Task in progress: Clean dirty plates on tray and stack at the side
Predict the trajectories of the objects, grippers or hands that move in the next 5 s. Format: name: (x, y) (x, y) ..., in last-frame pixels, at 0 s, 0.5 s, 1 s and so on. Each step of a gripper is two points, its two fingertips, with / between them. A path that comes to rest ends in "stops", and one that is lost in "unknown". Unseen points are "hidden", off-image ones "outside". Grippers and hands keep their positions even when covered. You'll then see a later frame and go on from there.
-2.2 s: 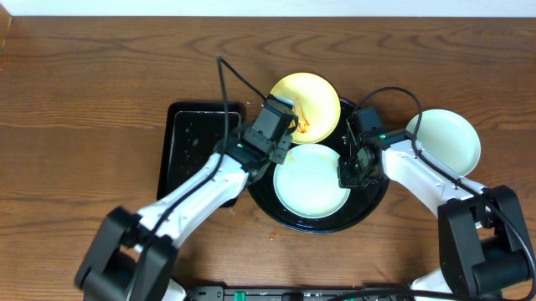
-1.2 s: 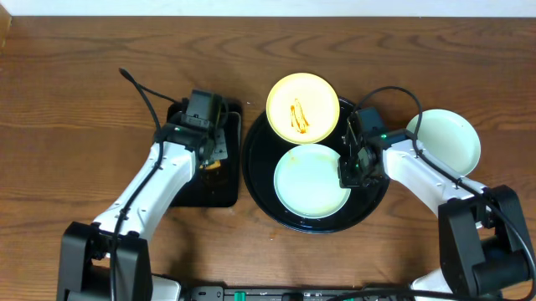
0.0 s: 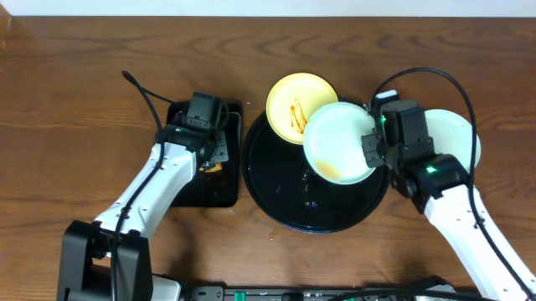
pale green plate: (342, 143) (353, 136) (374, 126) (404, 121) (427, 135) (441, 143) stops
robot's right gripper: (378, 131)/(378, 131) (382, 118)/(382, 118) (392, 111)/(392, 111) (436, 108)/(436, 108) (485, 128)/(485, 128) (450, 135)/(460, 138) (442, 144)/(458, 150) (485, 167)/(503, 181) outside (524, 192)/outside (518, 201)/(526, 210)

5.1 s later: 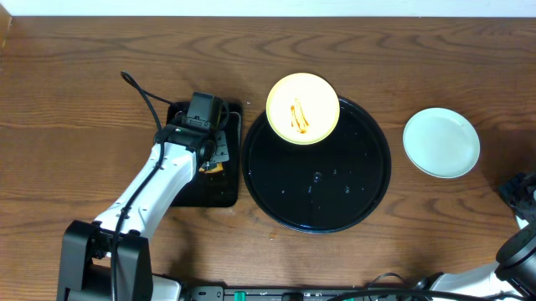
yellow plate: (302, 108) (302, 108) (302, 108) (302, 108) (302, 108) (302, 108) (302, 108) (302, 108) (302, 108) (302, 108) (303, 123)
robot's right gripper: (517, 201)/(523, 207) (515, 190)/(515, 190) (494, 128)/(494, 128) (433, 112)/(433, 112) (426, 120)/(430, 120) (405, 127)/(419, 127) (366, 111)/(387, 108) (351, 75)/(371, 70) (328, 99)/(340, 95) (329, 96)/(339, 94) (332, 110)/(332, 110)

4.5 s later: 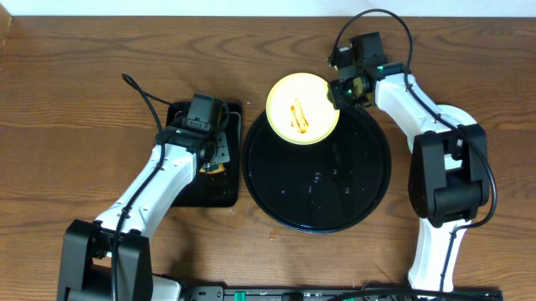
yellow plate: (302, 108) (303, 124) (310, 144) (312, 152) (311, 153) (311, 153) (308, 153) stops
green and orange sponge: (213, 160) (213, 160) (217, 156) (254, 140) (294, 143) (323, 156) (312, 162) (297, 159) (282, 156) (270, 144) (234, 142)
robot's left gripper: (208, 151)/(210, 151) (208, 151)/(210, 151) (208, 151)/(210, 151) (255, 138)/(256, 138) (293, 138)/(294, 138) (323, 153)/(325, 153) (305, 159)/(306, 159) (283, 147)/(284, 147) (273, 151)/(274, 151) (257, 134)/(259, 135) (216, 137)/(218, 137)
robot's right gripper: (329, 97)/(338, 94) (332, 112)/(332, 112) (346, 141)/(346, 141) (349, 148)/(349, 148) (345, 149)/(345, 149) (345, 149)/(345, 149) (344, 149)/(344, 149) (343, 149)/(343, 149) (343, 149)/(343, 149) (342, 150)/(342, 150) (340, 147)/(348, 147)

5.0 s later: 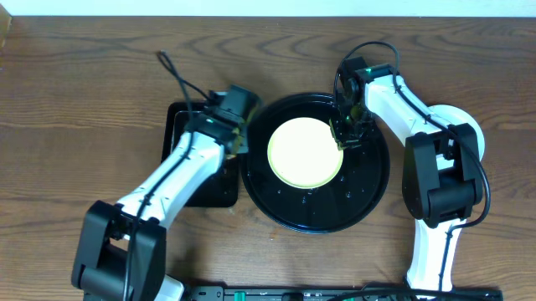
yellow plate: (306, 153) (306, 153) (306, 153) (306, 153) (306, 153) (306, 153) (306, 153) (306, 153) (304, 147) (302, 139) (325, 122)
green and orange sponge: (234, 142) (231, 146) (228, 150) (225, 155) (211, 162) (228, 155) stops
black rectangular tray: (202, 155) (202, 155) (202, 155) (202, 156) (186, 161) (202, 156) stops
robot's left gripper: (219, 138)/(220, 138) (205, 148)/(207, 148) (187, 153)/(190, 152) (223, 152)/(225, 152) (204, 155)/(205, 154) (226, 151)/(230, 151) (201, 146)/(225, 146) (191, 148)/(220, 146) (187, 148)/(217, 146) stops
robot's right gripper: (340, 148)/(348, 147) (341, 147)/(347, 147) (341, 148)/(346, 147) (342, 148)/(346, 147) (342, 148)/(346, 148) (342, 149)/(346, 149) (342, 149)/(347, 149) (340, 151)/(343, 151) (337, 146)/(337, 146) (335, 137)/(335, 137) (359, 118)/(359, 118)

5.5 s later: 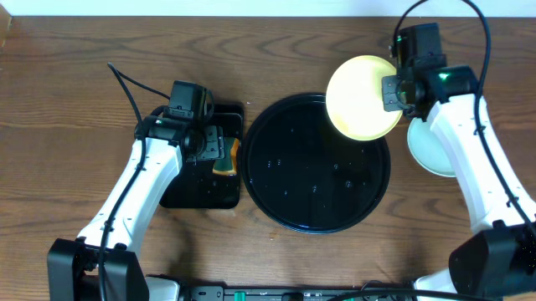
yellow plate: (365, 98) (356, 99) (352, 99) (347, 99) (412, 101) (449, 122) (448, 137) stops
robot's left gripper: (187, 148)/(217, 146) (187, 148)/(217, 146) (187, 148)/(217, 146) (187, 148)/(217, 146) (187, 148)/(217, 146) (187, 148)/(217, 146) (187, 148)/(217, 146) (179, 141)/(216, 138) (166, 170)/(203, 165) (149, 186)/(190, 180) (144, 189)/(187, 184)
robot's right gripper: (403, 91)/(403, 91) (385, 85)/(385, 85) (376, 78)/(376, 78) (378, 81)/(378, 81) (456, 91)/(456, 91) (499, 136)/(499, 136) (470, 126)/(487, 138) (395, 130)/(434, 137) (382, 153)/(422, 157) (399, 159)/(447, 160) (403, 173)/(452, 174)

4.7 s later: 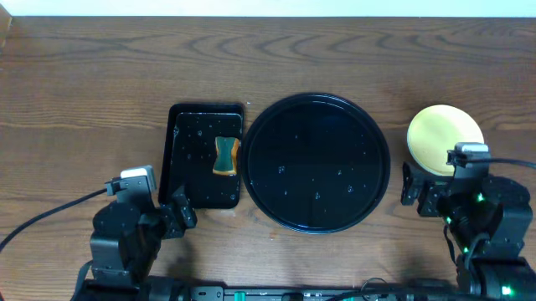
robot's left gripper: (144, 189)/(187, 184) (144, 189)/(187, 184) (144, 189)/(187, 184) (144, 189)/(187, 184) (144, 189)/(187, 185) (144, 189)/(187, 185) (144, 189)/(187, 184) (144, 191)/(187, 186) (132, 207)/(172, 196) (127, 171)/(166, 162) (141, 174)/(179, 169)
robot's right gripper: (405, 164)/(454, 164) (400, 184)/(448, 186) (398, 192)/(447, 192) (391, 170)/(442, 160) (386, 169)/(434, 161) (386, 173)/(432, 169) stops

